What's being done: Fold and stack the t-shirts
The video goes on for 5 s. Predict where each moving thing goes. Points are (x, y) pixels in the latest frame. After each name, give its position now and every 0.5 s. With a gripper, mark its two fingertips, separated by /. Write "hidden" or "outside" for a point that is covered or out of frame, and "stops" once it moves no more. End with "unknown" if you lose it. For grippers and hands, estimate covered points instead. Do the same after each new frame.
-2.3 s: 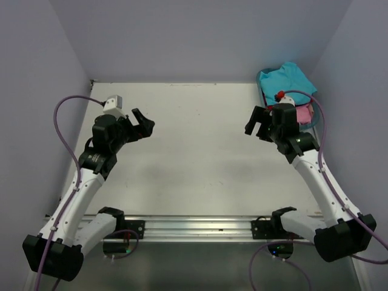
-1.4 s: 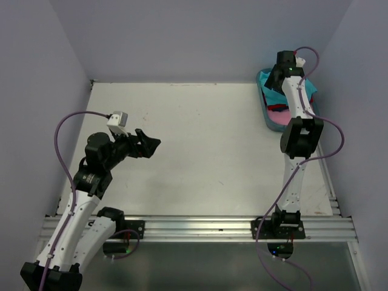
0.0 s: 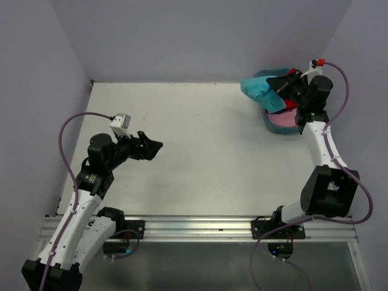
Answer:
turquoise t-shirt: (264, 92) (207, 133) (179, 171) (172, 182) (172, 182) (172, 164) (171, 154) (173, 158) (179, 163) stops
robot's left gripper: (145, 140)/(162, 143) (141, 132)/(159, 135) (134, 127)/(154, 129) (147, 154)/(162, 152) (154, 164)/(164, 163) (162, 159)/(162, 159) (170, 122)/(171, 122) (172, 142)/(173, 142) (178, 144)/(180, 144) (177, 141)/(180, 142) (175, 154)/(186, 156)
robot's right gripper: (268, 80)/(268, 80) (208, 125)/(208, 124) (203, 147)/(222, 142) (217, 131)/(239, 129) (218, 134)/(239, 132) (226, 136)/(230, 136) (212, 142)/(217, 141) (197, 134)/(209, 133) (185, 140)/(196, 139) (187, 148)/(197, 147) (201, 145)/(211, 144)

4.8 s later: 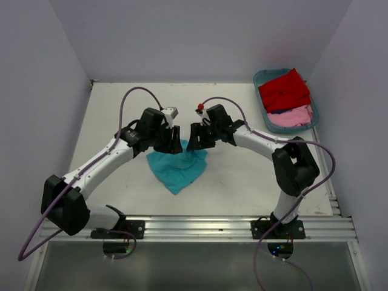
turquoise t-shirt: (177, 165) (177, 165) (179, 165) (183, 164) (193, 157) (189, 154) (189, 155) (189, 154) (191, 157) (195, 163) (194, 164)
robot's left gripper: (172, 148)/(182, 150) (183, 152)/(193, 154) (191, 153)/(191, 153) (195, 141)/(195, 141) (192, 140)/(192, 140) (183, 133)/(183, 133) (166, 136)/(166, 136) (148, 135)/(148, 135) (133, 134)/(157, 134) (170, 136)/(189, 140) (195, 151)/(209, 158)
robot's right gripper: (187, 149)/(196, 148) (216, 131)/(228, 132) (220, 138)/(232, 139) (219, 139)/(231, 140) (192, 135)/(204, 135) (187, 158)/(194, 158) (206, 151)/(206, 151) (243, 130)/(243, 130) (245, 129)/(245, 129) (208, 133)/(208, 133) (202, 134)/(202, 134)

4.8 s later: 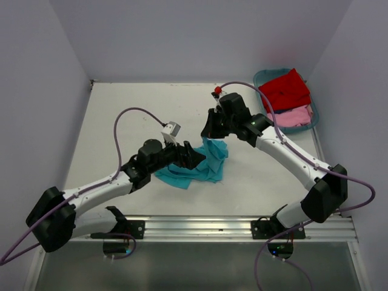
turquoise t-shirt: (194, 164) (194, 164) (194, 164) (193, 162) (191, 155) (177, 153) (173, 157) (172, 158) (170, 158) stops
robot's left gripper: (191, 150)/(205, 156) (197, 144)/(210, 151) (198, 135)/(208, 139) (205, 138)/(206, 138) (198, 133)/(199, 133) (163, 104)/(164, 104) (161, 109)/(161, 109) (160, 108)/(161, 109) (157, 109)/(157, 109) (154, 110)/(154, 110) (152, 111)/(152, 111)
robot's right gripper: (202, 134)/(202, 134) (202, 134)/(202, 134) (201, 135)/(201, 135) (202, 134)/(202, 134) (215, 123)/(237, 126) (208, 150)/(221, 150) (200, 164)/(213, 162) (190, 179)/(198, 177) (182, 180)/(189, 178) (189, 179)/(193, 178) (192, 178)/(196, 177)

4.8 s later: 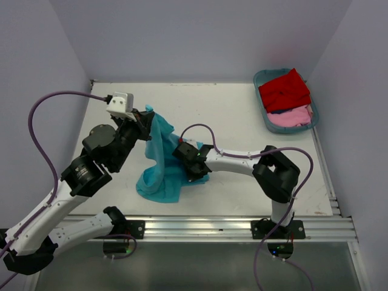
turquoise t-shirt: (169, 159) (169, 159) (169, 159) (173, 156) (174, 150) (157, 132) (174, 130) (180, 177) (186, 180) (188, 171) (173, 138)
robot's left gripper: (152, 111)/(153, 111) (152, 113)/(153, 113) (152, 113)/(153, 113) (150, 114)/(151, 114) (126, 110)/(126, 110) (71, 96)/(71, 96) (13, 94)/(13, 94) (115, 77)/(116, 77) (133, 124)/(134, 124) (131, 111)/(131, 111) (89, 98)/(90, 98)
robot's right gripper: (193, 179)/(193, 178) (188, 178)/(193, 176) (189, 179)/(190, 179) (202, 170)/(202, 170) (247, 112)/(247, 112) (278, 98)/(278, 98) (349, 92)/(349, 92) (249, 86)/(249, 86) (227, 116)/(227, 116) (236, 111)/(236, 111) (291, 103)/(291, 103)

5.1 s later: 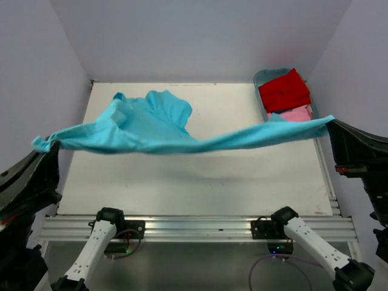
turquoise t-shirt: (168, 127) (191, 149) (171, 97) (175, 146) (189, 168) (189, 140) (189, 142) (189, 142) (189, 142) (189, 142) (192, 139)
robot's left gripper: (56, 131)/(57, 131) (123, 43)/(123, 43) (103, 68)/(104, 68) (39, 111)/(40, 112) (133, 107)/(133, 107) (132, 89)/(132, 89) (120, 88)/(140, 86) (148, 114)/(148, 113) (157, 129)/(157, 129) (151, 138)/(151, 138) (143, 140)/(143, 140)
robot's right gripper: (324, 112)/(324, 112) (240, 63)/(240, 63) (271, 84)/(271, 84) (303, 94)/(303, 94) (229, 108)/(229, 108) (227, 96)/(227, 96) (225, 99)/(245, 99) (227, 113)/(227, 113) (215, 124)/(215, 124) (216, 131)/(216, 131) (226, 128)/(226, 128)

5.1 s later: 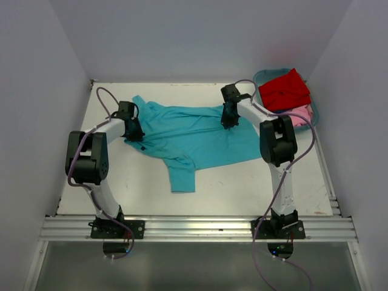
turquoise t-shirt: (193, 139) (200, 143) (201, 143) (201, 143) (201, 143) (200, 143) (200, 144) (195, 148) (192, 153) (194, 152) (194, 149)
robot's left gripper: (141, 140)/(141, 140) (129, 130)/(129, 130) (155, 109)/(157, 108) (176, 140)/(180, 139) (168, 148)/(172, 148) (167, 150)/(168, 150) (162, 151)/(162, 151) (153, 161)/(153, 161) (149, 167)/(149, 167) (140, 166)/(140, 166) (128, 162)/(129, 161)
robot's right gripper: (227, 128)/(227, 128) (234, 137)/(234, 137) (236, 136)/(236, 136) (219, 137)/(229, 138) (220, 144)/(229, 144) (221, 147)/(229, 147) (224, 148)/(227, 148) (224, 153)/(226, 153) (226, 155)/(226, 155) (232, 152)/(232, 152) (237, 151)/(237, 151)

